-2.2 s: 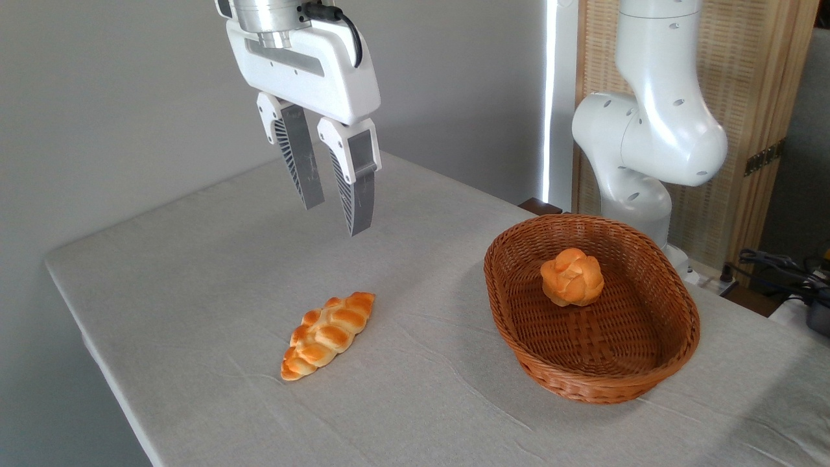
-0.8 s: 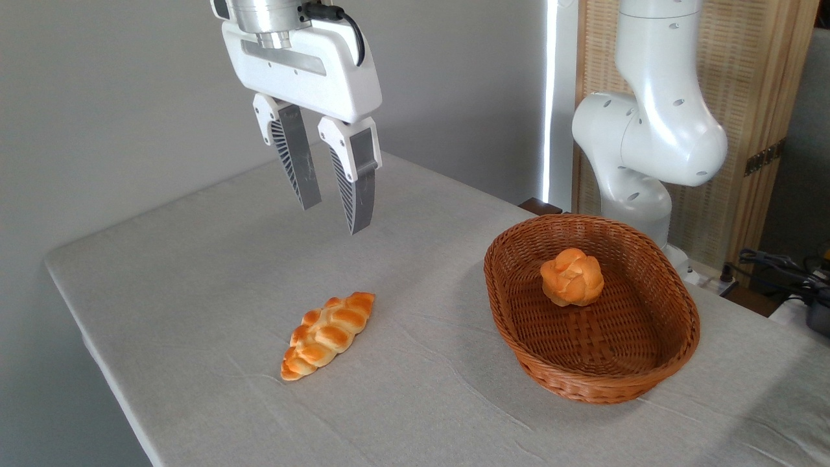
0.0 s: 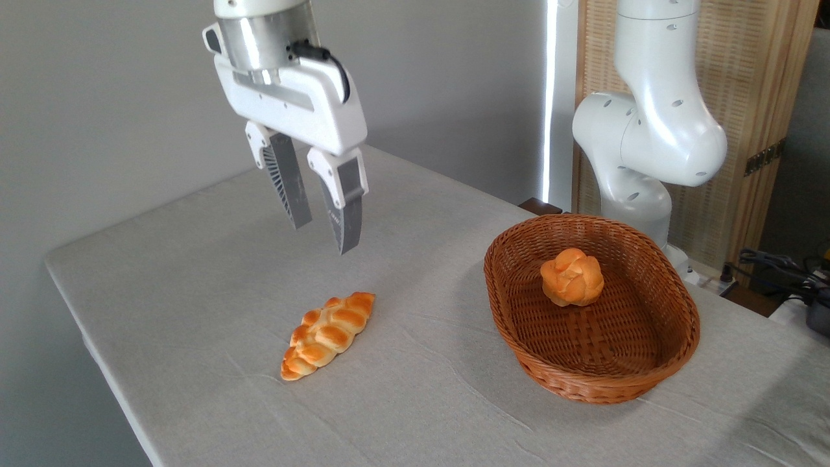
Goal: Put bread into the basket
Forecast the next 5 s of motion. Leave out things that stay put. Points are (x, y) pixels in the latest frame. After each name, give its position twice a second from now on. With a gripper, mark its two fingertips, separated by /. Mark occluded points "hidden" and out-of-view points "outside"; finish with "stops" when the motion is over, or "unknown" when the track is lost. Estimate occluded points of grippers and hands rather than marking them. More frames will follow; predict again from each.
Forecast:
long braided bread loaf: (327, 335) (327, 335) (327, 335) (327, 335) (327, 335) (327, 335) (327, 335) (327, 335) (318, 330) (355, 310) (482, 278)
white gripper with gray fingers: (303, 224)/(350, 249) (300, 244)/(341, 271) (307, 268)/(345, 294) (314, 289)/(348, 314) (316, 297)/(349, 323) (320, 304)/(351, 329) (320, 309)/(351, 333) (325, 315)/(346, 329) (319, 310)/(335, 321) (360, 290)/(371, 299) (488, 259)/(497, 269)

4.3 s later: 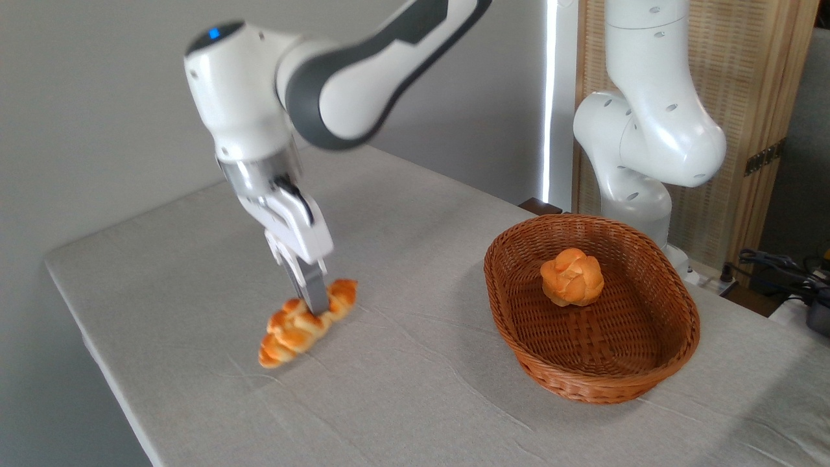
long braided bread loaf: (305, 323) (431, 291) (558, 258) (590, 287) (605, 300) (605, 303) stops
white gripper with gray fingers: (309, 302)/(320, 311) (437, 271)/(447, 281) (565, 240)/(573, 250) (597, 270)/(605, 283) (606, 275)/(619, 299) (589, 265)/(603, 295) (563, 256)/(574, 286) (470, 207)/(491, 246) (352, 179)/(386, 217) (315, 186)/(354, 222) (311, 190)/(348, 224)

